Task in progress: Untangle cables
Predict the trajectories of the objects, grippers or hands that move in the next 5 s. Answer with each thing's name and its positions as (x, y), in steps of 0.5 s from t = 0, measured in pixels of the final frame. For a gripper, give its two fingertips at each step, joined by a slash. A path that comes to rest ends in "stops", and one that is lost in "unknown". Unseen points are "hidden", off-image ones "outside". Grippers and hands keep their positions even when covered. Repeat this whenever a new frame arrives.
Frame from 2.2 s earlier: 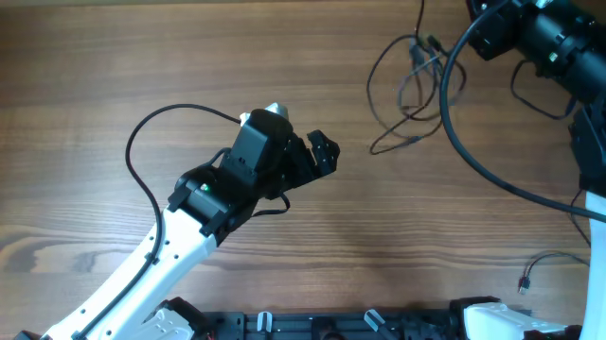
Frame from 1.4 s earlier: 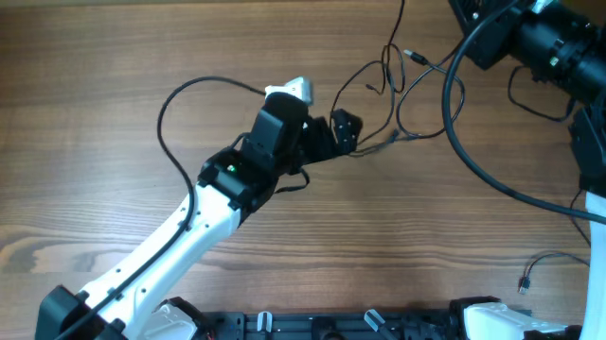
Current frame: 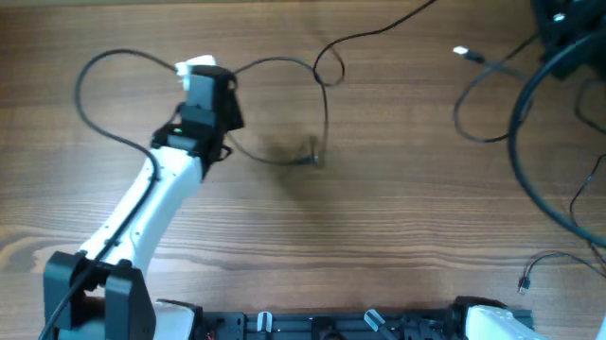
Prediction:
thicker black cable: (301, 102) (292, 106) (283, 111) (275, 115) (278, 115) (282, 115) (273, 124) (272, 128) (286, 133) (283, 142) (281, 144)
thin black cable: (492, 90) (521, 104) (549, 118) (578, 132) (566, 120) (554, 108) stops
robot's left gripper: (217, 102)/(217, 102) (191, 114)/(191, 114) (162, 129)/(162, 129) (231, 127)/(231, 127) (266, 132)/(266, 132) (286, 124)/(286, 124) (287, 121)/(287, 121) (304, 123)/(304, 123) (319, 109)/(319, 109) (350, 129)/(350, 129) (352, 124)/(352, 124)
robot's right gripper: outside outside outside outside (575, 68)/(603, 104) (532, 27)/(573, 42) (380, 69)/(408, 45) (327, 120)/(325, 62) (295, 131)/(276, 71) (257, 127)/(249, 106) (240, 131)/(240, 130)

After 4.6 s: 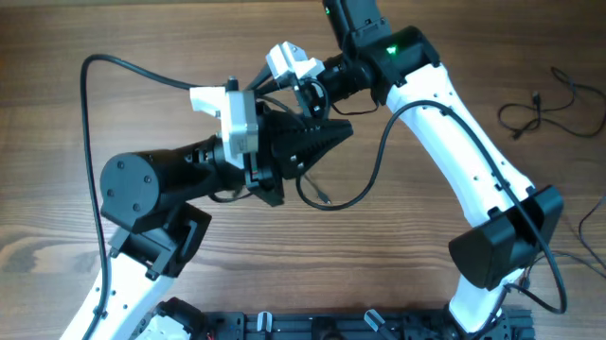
thicker black cable: (282, 144) (280, 144) (394, 111) (431, 57) (459, 48) (442, 68) (429, 76) stops
robot's left gripper: (350, 127)/(350, 127) (352, 121)/(353, 126) (326, 114)/(332, 120) (264, 120)/(306, 128) (262, 127)/(305, 133) (262, 128)/(305, 133) (262, 128)/(305, 133) (262, 128)/(305, 133) (235, 162)/(282, 165) (194, 156)/(244, 172) (164, 177)/(211, 175)
robot's right gripper: (259, 139)/(243, 100) (242, 117)/(242, 117) (417, 11)/(417, 11) outside outside (444, 51)/(484, 55) (492, 38)/(553, 40) (491, 42)/(552, 44) stops

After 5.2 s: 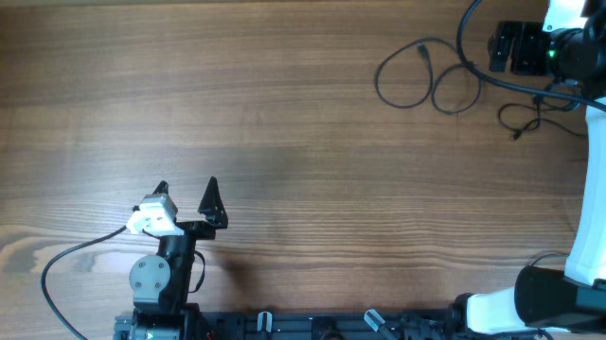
robot's right gripper: (491, 43)/(552, 45) (491, 43)/(552, 45) (490, 43)/(552, 43) (456, 61)/(516, 48) (443, 140)/(504, 125) (434, 173)/(493, 159) (431, 176)/(485, 169) stops

